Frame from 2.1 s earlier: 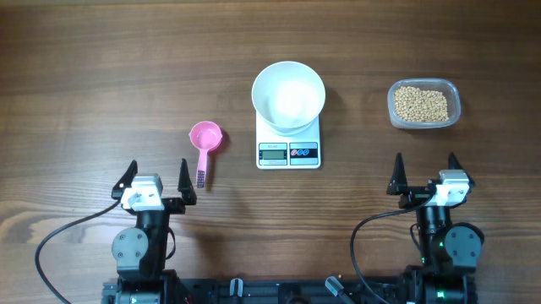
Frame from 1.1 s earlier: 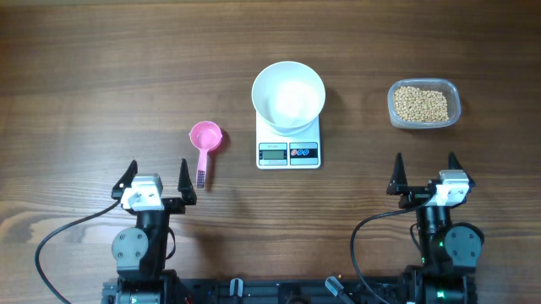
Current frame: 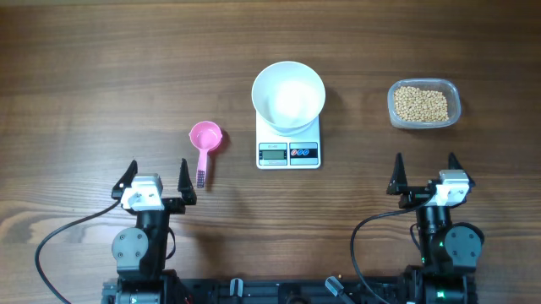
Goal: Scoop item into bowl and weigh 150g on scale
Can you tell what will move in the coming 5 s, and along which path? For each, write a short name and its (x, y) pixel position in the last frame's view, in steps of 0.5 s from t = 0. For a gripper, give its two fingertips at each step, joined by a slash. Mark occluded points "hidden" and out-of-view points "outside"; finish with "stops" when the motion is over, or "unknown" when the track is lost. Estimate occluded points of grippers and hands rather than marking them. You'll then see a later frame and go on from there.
robot's left gripper: (136, 162)/(183, 161) (136, 162)/(183, 161) (136, 162)/(183, 161) (136, 162)/(183, 161) (136, 162)/(183, 161) (139, 159)/(186, 160) (155, 150)/(203, 163) (154, 148)/(202, 163) (142, 142)/(196, 158) (151, 89)/(201, 104) (170, 82)/(213, 97)

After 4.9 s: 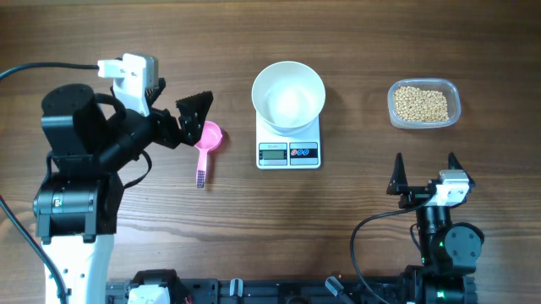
robot's left gripper: (168, 82)/(212, 96) (181, 82)/(222, 103) (179, 109)/(217, 110) (174, 119)/(213, 118) (170, 139)/(210, 134) (176, 178)/(212, 159) (168, 176)/(203, 159) (184, 166)/(216, 153) (197, 162)/(220, 152) (206, 158)/(213, 155) (211, 159)/(214, 157)

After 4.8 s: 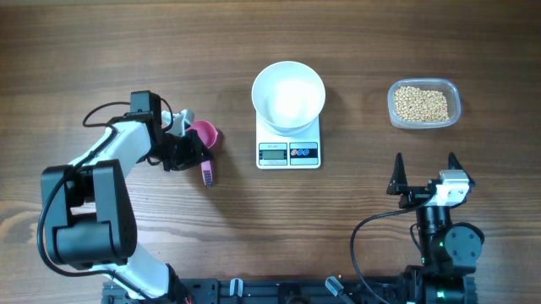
pink measuring scoop: (203, 148) (207, 148) (216, 108) (226, 58) (240, 16) (272, 11) (308, 31) (321, 40) (320, 38) (319, 35) (317, 32)
robot's left gripper: (208, 158)/(212, 156) (218, 157)/(218, 157) (221, 109)/(221, 109) (237, 53)/(237, 53) (250, 10)/(250, 10) (294, 13)/(294, 13) (332, 35)/(332, 35) (342, 48)/(342, 48) (340, 39)/(340, 39) stops
robot's right gripper: (400, 154)/(449, 154) (400, 154)/(449, 154) (400, 154)/(449, 154) (417, 151)/(445, 143) (396, 142)/(413, 123) (372, 91)/(360, 98) (362, 89)/(348, 99) (356, 68)/(350, 80) (358, 59)/(354, 69) (348, 54)/(344, 64) (350, 52)/(347, 61)

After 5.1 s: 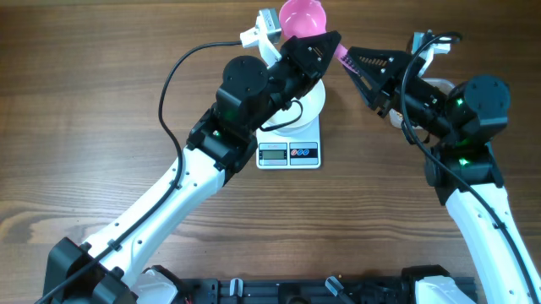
pink measuring scoop: (316, 32) (319, 35) (320, 36) (323, 37) (324, 40) (343, 41) (386, 41) (408, 62) (429, 83) (434, 88) (434, 88)
robot's left gripper: (337, 37)/(337, 36) (343, 40)/(343, 40) (342, 40)/(342, 39) (344, 41)/(344, 41) (339, 49)/(349, 33) (338, 67)/(362, 47) (319, 88)/(355, 84) (237, 103)/(277, 96) (247, 132)/(250, 131) (277, 150)/(277, 150) (289, 160)/(289, 160)
robot's right gripper: (350, 52)/(347, 61) (351, 51)/(348, 59) (350, 53)/(348, 58) (350, 54)/(349, 56) (349, 55)/(349, 56) (363, 58)/(363, 58) (408, 56)/(409, 56) (436, 73)/(436, 73) (440, 92)/(440, 93) stops

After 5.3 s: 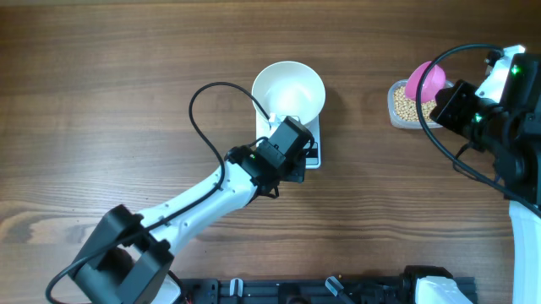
robot's left gripper: (293, 160)/(293, 160) (297, 155)/(297, 155) (299, 153)/(299, 153) (296, 149)/(296, 149) (295, 151)/(295, 151) (295, 150)/(295, 150) (295, 151)/(295, 151) (295, 152)/(296, 152) (295, 153)/(296, 153) (293, 134)/(293, 135) (198, 131)/(232, 124)

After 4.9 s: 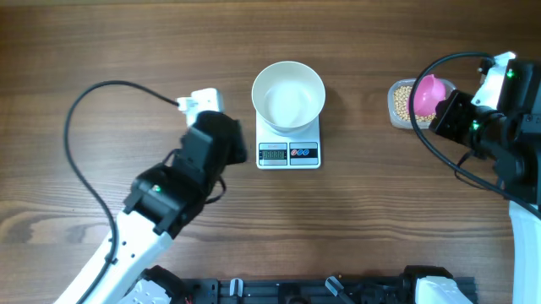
pink measuring scoop: (435, 101) (437, 87) (434, 92) (429, 79) (435, 79) (440, 79) (445, 79) (447, 80) stops
robot's left gripper: (218, 127)/(240, 124) (170, 141)/(214, 127) (170, 142)/(214, 127) (170, 142)/(214, 127) (170, 142)/(214, 127) (170, 142)/(214, 127) (170, 142)/(214, 127) (183, 141)/(226, 129) (208, 171)/(249, 176) (215, 154)/(256, 161) (218, 148)/(259, 155)
robot's right gripper: (440, 106)/(441, 106) (443, 93)/(443, 93) (440, 97)/(441, 97) (435, 82)/(435, 82) (434, 80)/(435, 80) (434, 81)/(434, 81) (450, 82)/(450, 82) stops

